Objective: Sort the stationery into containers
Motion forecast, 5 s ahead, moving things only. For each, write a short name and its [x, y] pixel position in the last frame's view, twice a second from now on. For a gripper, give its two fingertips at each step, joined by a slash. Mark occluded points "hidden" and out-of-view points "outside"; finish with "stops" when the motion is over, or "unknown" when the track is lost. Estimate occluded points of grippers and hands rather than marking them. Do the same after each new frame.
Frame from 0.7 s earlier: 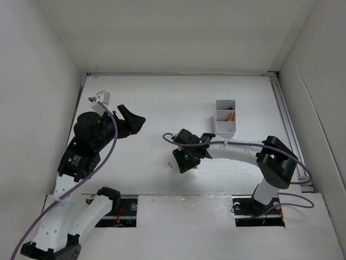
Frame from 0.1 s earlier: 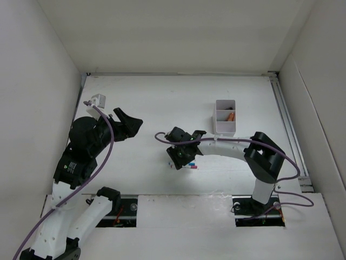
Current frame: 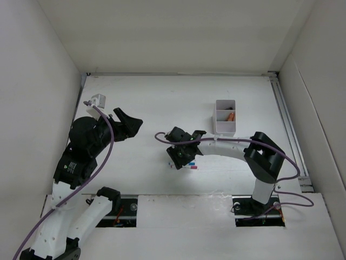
white marker with pink cap: [184, 167] [183, 173] [182, 175] [180, 179] [177, 153] [197, 133] [224, 121] [231, 118] [228, 127] [227, 131] [227, 131]
robot's left gripper: [127, 123]/[141, 120] [127, 123]/[141, 120] [126, 124]/[140, 121] [123, 124]/[137, 121] [123, 124]/[137, 121] [129, 123]/[143, 120] [131, 124]/[145, 121] [132, 124]/[146, 121] [132, 124]/[146, 121] [127, 114]/[141, 111] [121, 109]/[135, 106]
robot's right gripper: [177, 168]/[183, 164] [177, 172]/[182, 169] [171, 177]/[177, 173] [171, 174]/[173, 173] [168, 155]/[168, 155] [226, 91]/[226, 91] [243, 108]/[243, 108] [240, 110]/[241, 111] [233, 107]/[240, 113] [175, 160]/[184, 156] [168, 165]/[182, 156]

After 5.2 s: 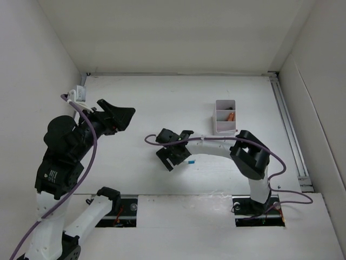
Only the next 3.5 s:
white marker with blue cap: [182, 163] [178, 167] [192, 140] [231, 109] [233, 118] [229, 127] [228, 129] [228, 129]
robot's left gripper: [120, 111]/[134, 108] [120, 113]/[134, 110] [132, 127]/[146, 124] [134, 130]/[152, 127] [134, 130]/[152, 127] [134, 131]/[151, 128] [132, 127]/[149, 124] [122, 125]/[140, 120]
robot's right gripper: [170, 169]/[182, 160] [173, 163]/[174, 163] [195, 110]/[196, 110] [236, 107]/[237, 108] [236, 113]/[237, 114] [229, 113]/[237, 121] [227, 103]/[240, 115] [271, 113]/[275, 127]

